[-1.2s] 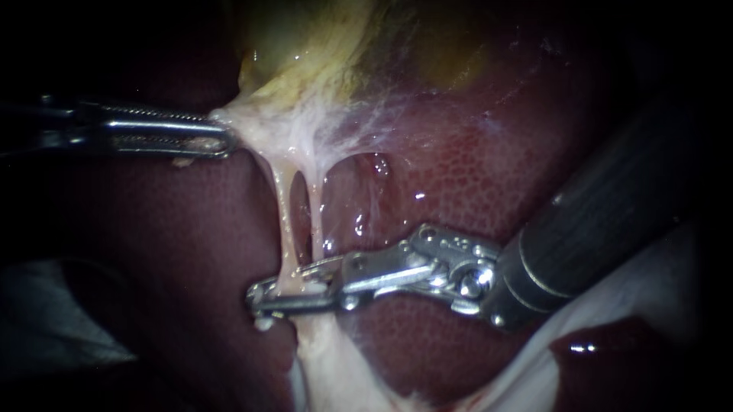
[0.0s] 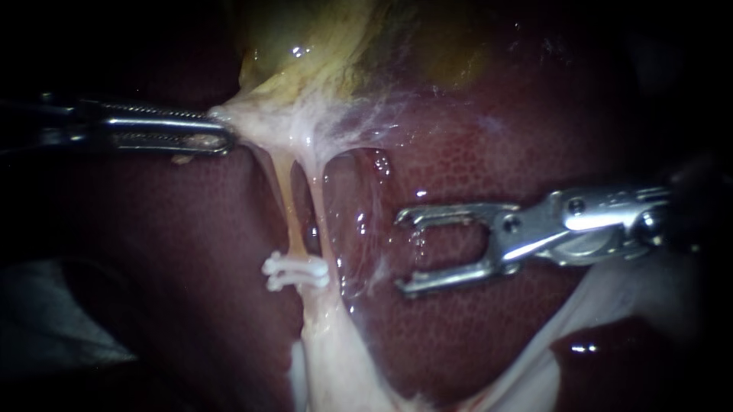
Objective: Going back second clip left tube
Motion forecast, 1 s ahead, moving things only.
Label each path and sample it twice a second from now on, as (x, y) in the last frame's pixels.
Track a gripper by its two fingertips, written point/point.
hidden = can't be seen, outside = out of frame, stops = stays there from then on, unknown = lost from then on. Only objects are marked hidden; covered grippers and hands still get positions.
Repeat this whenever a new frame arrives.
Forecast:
white surgical clip: (295, 265) (307, 273) (324, 286)
gallbladder with duct and artery: (334, 82) (340, 89) (349, 100)
left gripper: (226, 117)/(235, 141) (248, 127)/(256, 152) (283, 144)/(289, 169)
right gripper: (397, 217)/(399, 287) (444, 199)/(443, 272) (456, 198)/(455, 272)

